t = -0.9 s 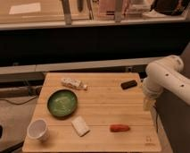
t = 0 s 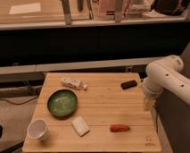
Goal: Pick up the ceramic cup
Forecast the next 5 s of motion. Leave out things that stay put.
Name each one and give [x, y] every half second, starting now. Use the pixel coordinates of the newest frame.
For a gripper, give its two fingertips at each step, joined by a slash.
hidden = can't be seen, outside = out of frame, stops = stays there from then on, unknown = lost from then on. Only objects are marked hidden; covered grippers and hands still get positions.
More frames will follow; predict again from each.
robot's right gripper: [147, 110]/[141, 88] [147, 110]/[141, 88] [147, 110]/[141, 88] [146, 109]/[140, 88] [135, 106]/[127, 84] [124, 105]/[115, 84] [117, 105]/[107, 85] [111, 104]/[99, 84] [103, 103]/[89, 83] [96, 102]/[81, 84] [91, 103]/[74, 86]

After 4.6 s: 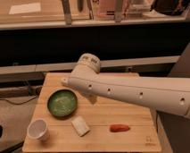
white ceramic cup: [38, 130] [38, 131] [38, 131] [38, 132] [37, 132] [37, 133] [37, 133] [37, 134] [36, 134] [36, 134] [35, 135]
robot's right gripper: [95, 102]/[79, 84] [89, 104]/[72, 87] [82, 107]/[63, 92] [76, 108]/[56, 96] [73, 110]/[51, 101] [71, 113]/[49, 106] [68, 115]/[46, 110] [66, 117]/[43, 114] [64, 119]/[42, 118] [63, 121]/[41, 122] [63, 122]/[40, 123]

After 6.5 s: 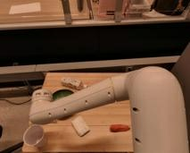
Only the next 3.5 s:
white ceramic cup: [35, 137] [35, 137] [35, 137] [35, 137] [35, 137] [35, 135] [36, 132] [37, 129]
robot's right gripper: [57, 120]/[32, 123] [55, 124]/[29, 127] [56, 132]/[28, 135] [57, 137]/[31, 141] [58, 137]/[33, 141] [55, 134]/[38, 137] [48, 133]/[45, 133] [51, 130]/[43, 131]

